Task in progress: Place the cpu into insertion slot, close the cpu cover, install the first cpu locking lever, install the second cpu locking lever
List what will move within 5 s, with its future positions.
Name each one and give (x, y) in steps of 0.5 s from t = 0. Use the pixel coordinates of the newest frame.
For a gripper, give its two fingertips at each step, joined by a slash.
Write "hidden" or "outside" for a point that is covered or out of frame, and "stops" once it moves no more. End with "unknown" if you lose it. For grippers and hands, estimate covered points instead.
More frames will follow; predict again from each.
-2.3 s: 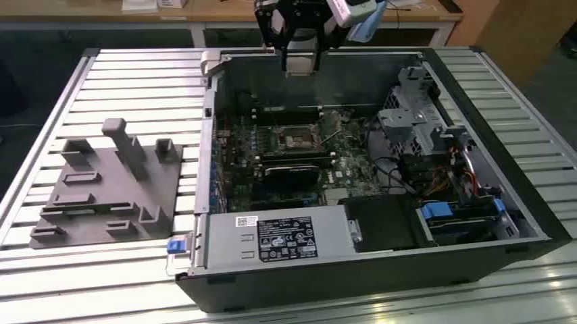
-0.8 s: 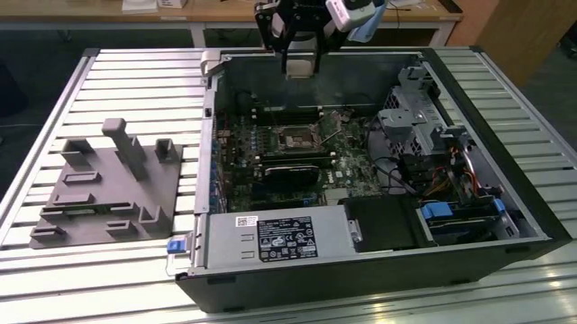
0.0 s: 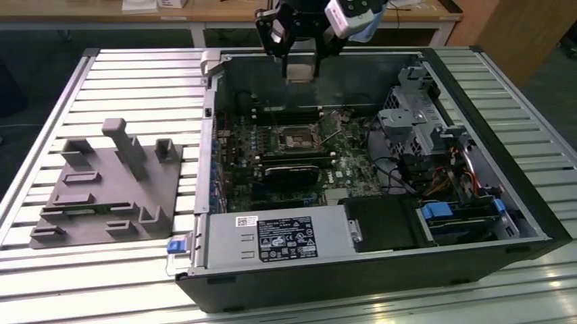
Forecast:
square silver CPU: (299, 73) (300, 75) (300, 78) (300, 80) (301, 81) (301, 83) (301, 86) (302, 88) (302, 90) (302, 93) (302, 97)
gripper: (312, 81)/(286, 81) (312, 83)/(287, 84) (313, 85)/(287, 86) (313, 87)/(288, 87) (313, 88)/(288, 89) (313, 90)/(288, 91) (313, 92)/(288, 93) (313, 94)/(289, 95) (313, 96)/(289, 97) (313, 98)/(289, 100) (313, 101)/(289, 102)

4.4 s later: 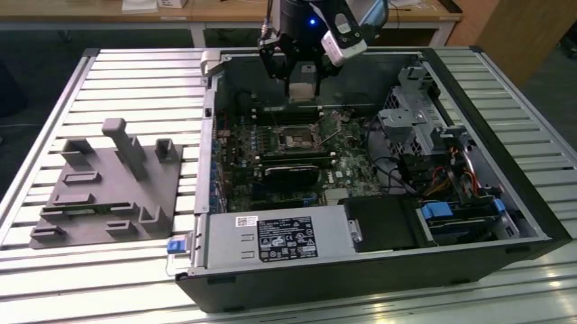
square silver CPU: (302, 92) (302, 96) (301, 100) (301, 104) (301, 107) (301, 110) (300, 113) (300, 117) (300, 120) (299, 123) (299, 126)
gripper: (313, 98)/(289, 99) (313, 100)/(289, 102) (313, 104)/(289, 105) (312, 108)/(289, 109) (312, 111)/(289, 113) (312, 115)/(289, 116) (311, 118)/(289, 120) (311, 122)/(288, 123) (311, 125)/(288, 126) (310, 128)/(288, 130) (310, 130)/(288, 131)

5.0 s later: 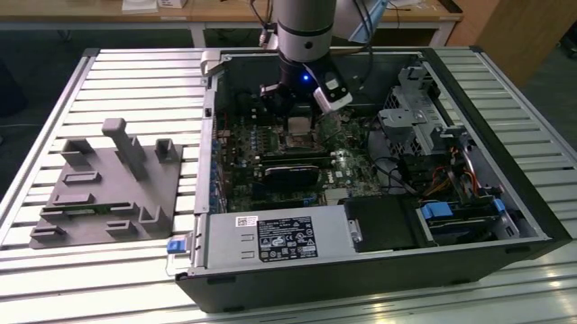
gripper: (310, 130)/(288, 131) (310, 131)/(288, 132) (311, 133)/(289, 133) (311, 135)/(290, 133) (312, 137)/(290, 133) (312, 138)/(291, 133) (312, 140)/(292, 134) (312, 141)/(293, 134) stops

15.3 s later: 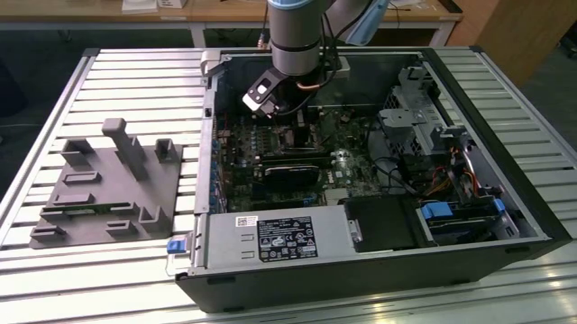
gripper: (299, 151)/(297, 136) (299, 151)/(296, 134) (300, 148)/(297, 130) (300, 146)/(297, 129) (300, 145)/(297, 130) (299, 142)/(298, 134) (299, 139)/(298, 137) (298, 138)/(298, 138) (299, 137)/(299, 137) (299, 132)/(299, 132) (300, 127)/(300, 127)

